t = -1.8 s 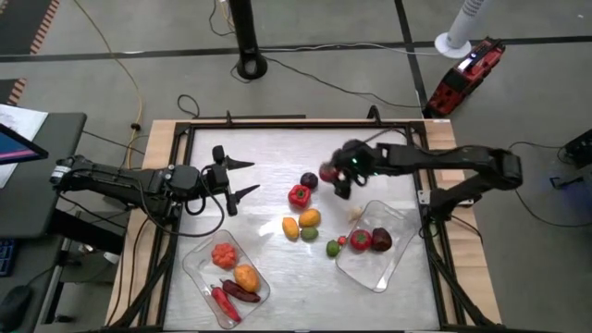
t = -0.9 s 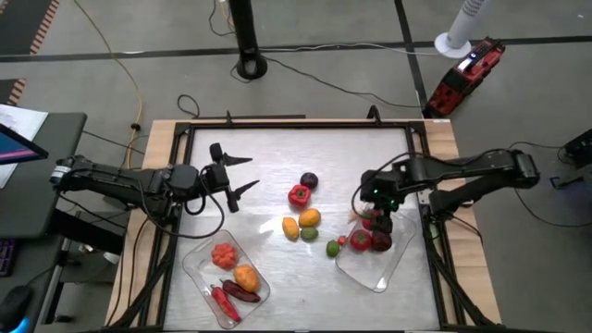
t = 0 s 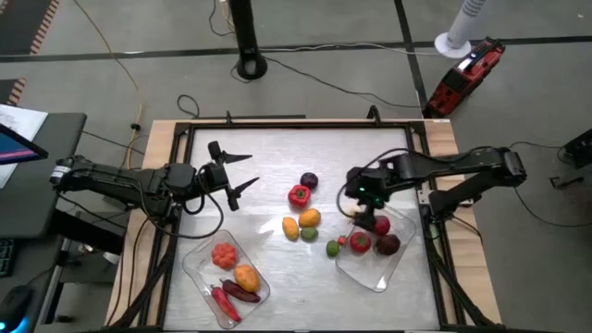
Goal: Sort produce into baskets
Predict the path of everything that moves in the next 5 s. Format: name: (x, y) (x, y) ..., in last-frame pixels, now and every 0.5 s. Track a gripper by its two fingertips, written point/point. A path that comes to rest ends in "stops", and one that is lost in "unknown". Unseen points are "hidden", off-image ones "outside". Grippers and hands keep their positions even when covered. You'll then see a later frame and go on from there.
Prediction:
white garlic bulb: (355, 214) (355, 214) (355, 214) (356, 213) (356, 213) hidden hidden hidden hidden (299, 190) (298, 189)
robot's left gripper: (252, 157)/(259, 176) (253, 158)/(259, 178) (253, 159)/(259, 178) (253, 159)/(259, 178) (252, 158)/(259, 178) (253, 160)/(259, 179) (276, 179)/(277, 200) (296, 180)/(300, 199) (300, 182)/(303, 201) (299, 179)/(303, 198) (300, 182)/(302, 193)
robot's right gripper: (353, 224)/(358, 205) (349, 217)/(355, 198) (356, 220)/(361, 201) (357, 218)/(361, 202) (360, 216)/(362, 205) (354, 211)/(356, 202) (319, 191)/(320, 182) (313, 194)/(313, 184) (305, 192)/(305, 181) (298, 194)/(297, 183) (298, 193)/(298, 182)

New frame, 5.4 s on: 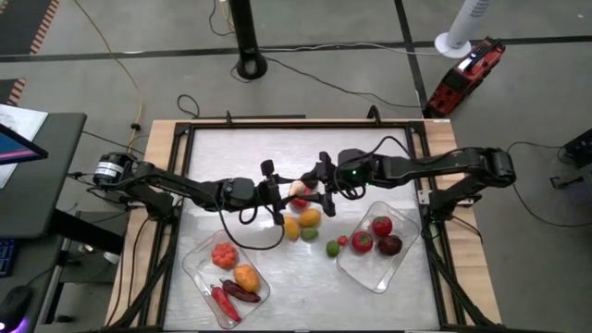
white garlic bulb: (298, 189) (277, 213) (266, 227) hidden (226, 275) stops
robot's left gripper: (300, 182)/(302, 192) (290, 189)/(292, 199) (258, 247)/(256, 255) (230, 262)/(232, 270) (238, 260)/(241, 271) (265, 220)/(269, 233) (285, 214)/(285, 233) (287, 209)/(285, 227) (278, 182)/(280, 198) (269, 160)/(273, 178) (268, 161)/(273, 179)
robot's right gripper: (300, 196)/(301, 178) (317, 189)/(318, 171) (318, 185)/(320, 168) (319, 189)/(321, 172) (319, 190)/(321, 172) (318, 189)/(320, 171) (319, 189)/(321, 171) (319, 196)/(321, 177) (316, 223)/(314, 204) (311, 228)/(308, 210) (312, 224)/(310, 208)

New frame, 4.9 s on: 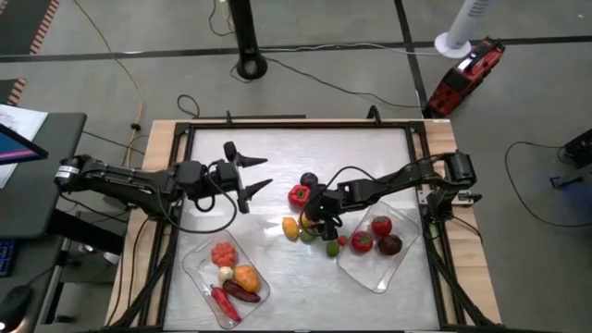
yellow-orange lemon: (310, 218) (315, 212) (340, 215) (368, 224) (368, 248) stops
red tomato with green stem: (362, 242) (362, 242) (362, 242) (361, 244) (351, 261) stops
robot's left gripper: (268, 161)/(273, 179) (268, 162)/(273, 180) (268, 164)/(273, 181) (267, 162)/(272, 179) (267, 162)/(272, 180) (268, 164)/(272, 181) (265, 164)/(270, 182) (258, 178)/(258, 196) (275, 177)/(277, 194) (286, 183)/(291, 202) (303, 186)/(309, 204)
robot's right gripper: (313, 226)/(310, 209) (315, 218)/(313, 202) (344, 224)/(342, 209) (370, 235)/(370, 218) (362, 231)/(364, 213) (316, 206)/(317, 186) (299, 197)/(301, 180) (297, 197)/(299, 184) (298, 197)/(300, 184) (307, 187)/(309, 170) (316, 186)/(319, 169)

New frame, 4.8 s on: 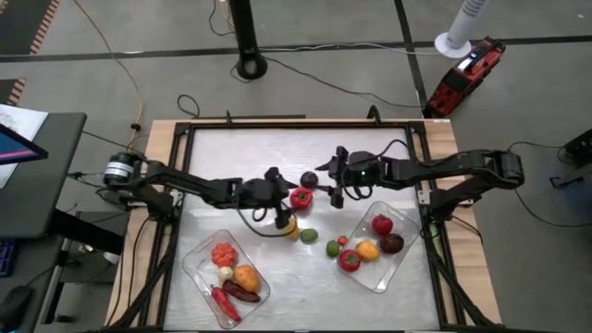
red bell pepper: (301, 198) (300, 199) (300, 201) (289, 207) (272, 215) (253, 233) (233, 259) (232, 265) stops
robot's left gripper: (298, 187)/(303, 206) (304, 183)/(311, 200) (304, 190)/(311, 208) (303, 193)/(307, 210) (289, 190)/(291, 208) (258, 239)/(256, 255) (232, 249)/(240, 267) (254, 232)/(260, 254) (273, 213)/(278, 235) (283, 185)/(287, 208) (288, 173)/(292, 198)
robot's right gripper: (313, 186)/(316, 169) (319, 188)/(322, 170) (318, 190)/(320, 173) (318, 189)/(321, 172) (326, 185)/(329, 167) (329, 180)/(333, 164) (329, 180)/(333, 164) (329, 181)/(333, 164) (327, 193)/(329, 175) (315, 220)/(314, 202) (310, 235)/(309, 217)

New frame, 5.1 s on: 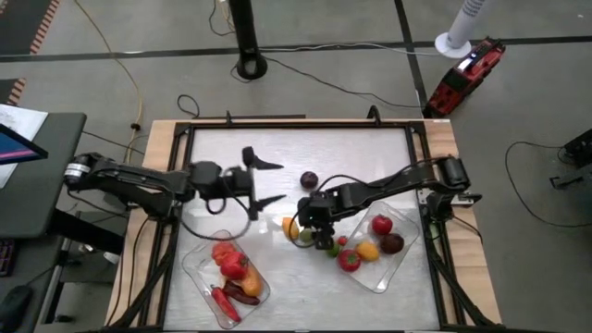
dull green oval fruit: (308, 236) (308, 236) (317, 234) (339, 231) (362, 228) (366, 234) stops
robot's left gripper: (285, 167)/(288, 193) (268, 154)/(273, 178) (268, 154)/(274, 179) (268, 155)/(274, 179) (267, 154)/(273, 178) (262, 148)/(271, 172) (264, 150)/(271, 175) (267, 157)/(273, 181) (292, 163)/(298, 183) (309, 163)/(315, 181) (307, 170)/(313, 187)
robot's right gripper: (311, 237)/(310, 220) (312, 244)/(310, 227) (313, 243)/(312, 230) (325, 233)/(323, 222) (366, 239)/(366, 226) (379, 241)/(382, 227) (342, 215)/(344, 200) (319, 190)/(321, 175) (327, 179)/(331, 165) (331, 183)/(335, 168) (331, 187)/(335, 172)

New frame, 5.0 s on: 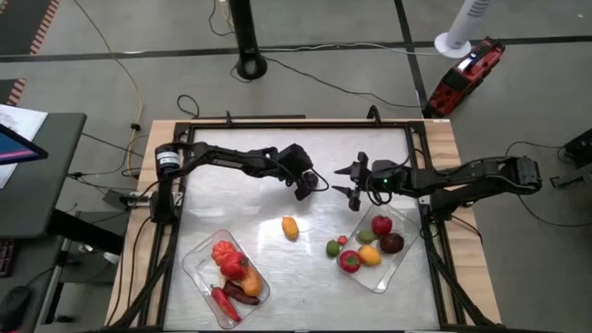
dark purple onion: (309, 180) (307, 182) (302, 186) (276, 221) (233, 245) (229, 245) (225, 244) stops
robot's left gripper: (307, 170)/(313, 187) (306, 175)/(311, 188) (300, 180)/(303, 193) (275, 215)/(275, 230) (238, 232)/(241, 247) (215, 238)/(222, 254) (214, 239)/(222, 257) (241, 194)/(248, 214) (261, 171)/(267, 191) (271, 166)/(275, 186) (276, 153)/(280, 175)
robot's right gripper: (331, 187)/(335, 172) (330, 189)/(333, 173) (331, 188)/(335, 173) (331, 189)/(334, 174) (331, 190)/(334, 175) (331, 190)/(334, 175) (331, 190)/(334, 175) (330, 197)/(331, 182) (318, 211)/(318, 195) (305, 224)/(303, 208) (296, 232)/(293, 215)

